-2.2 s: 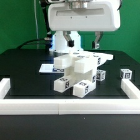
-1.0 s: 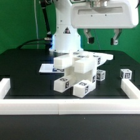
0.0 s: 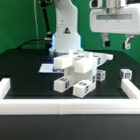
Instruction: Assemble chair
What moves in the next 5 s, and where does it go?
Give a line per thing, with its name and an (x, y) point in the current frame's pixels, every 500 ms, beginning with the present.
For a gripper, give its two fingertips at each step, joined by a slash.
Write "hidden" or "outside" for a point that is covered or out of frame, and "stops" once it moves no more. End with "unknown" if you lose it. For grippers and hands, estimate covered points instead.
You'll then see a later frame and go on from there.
white toy chair: (80, 71) (80, 71) (80, 71) (80, 71) (78, 72) (74, 73) (70, 74) (66, 74) (64, 75) stops
gripper: (109, 47)/(125, 49) (113, 49)/(128, 51) (115, 53)/(130, 56) (113, 56)/(128, 60) (110, 58)/(125, 62) (105, 58)/(121, 62) (102, 58)/(119, 61) (98, 58)/(115, 61) (99, 57)/(117, 60) (110, 56)/(127, 59) (114, 61)/(131, 65)

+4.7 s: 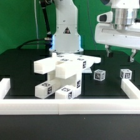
white cube nut with tags: (126, 74) (126, 74) (126, 74) (126, 74) (126, 74) (126, 74) (125, 74) (124, 74) (122, 68) (120, 58) (119, 51)
gripper: (113, 58)/(129, 61) (115, 63)/(131, 67) (114, 64)/(131, 69) (115, 68)/(132, 70) (116, 69)/(133, 72) (117, 71)/(134, 75) (120, 73)/(131, 75) (120, 73)/(130, 75) (118, 69)/(128, 70) (115, 57)/(126, 58) (113, 51)/(125, 51)

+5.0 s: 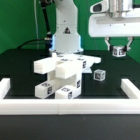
white cube nut with tags: (119, 51) (116, 49) (111, 45) (101, 43) (87, 42) (81, 42) (75, 45) (74, 49) (75, 49) (74, 50) (74, 51)
gripper: (113, 51)/(125, 51) (109, 47)/(122, 47) (102, 42)/(116, 42) (91, 42)/(104, 42) (80, 42)/(94, 42) (73, 42)/(87, 42) (67, 45)/(82, 45) (67, 48)/(82, 49) (68, 48)/(82, 49) (67, 49)/(81, 50) (67, 50)/(81, 51)

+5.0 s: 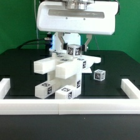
white toy chair: (64, 75) (63, 75) (63, 75) (62, 74) stops
white cube nut with tags: (74, 51) (74, 52) (73, 53) (72, 54) stops
gripper: (67, 50)/(81, 51) (67, 51)/(81, 52) (66, 52)/(80, 53) (65, 52)/(79, 54) (64, 52)/(78, 54) (60, 52)/(83, 54) (60, 52)/(83, 54) (58, 50)/(81, 51) (57, 50)/(80, 51) (58, 51)/(78, 51) (60, 51)/(78, 51)

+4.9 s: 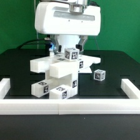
gripper: (59, 51)/(77, 51) (64, 51)/(74, 51) (64, 51)/(73, 51) (64, 51)/(74, 52) (64, 51)/(74, 52) (65, 51)/(74, 52) (67, 51)/(74, 52) (68, 51)/(76, 53) (63, 51)/(82, 54) (60, 52)/(83, 54) (57, 52)/(80, 53)

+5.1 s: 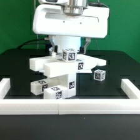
gripper: (57, 52)/(79, 53) (56, 52)/(78, 53) (58, 52)/(76, 53) (62, 52)/(72, 53) (62, 52)/(72, 54) (63, 52)/(72, 54) (66, 52)/(72, 54) (63, 52)/(73, 54) (60, 51)/(82, 54) (57, 51)/(80, 54) (56, 51)/(78, 53)

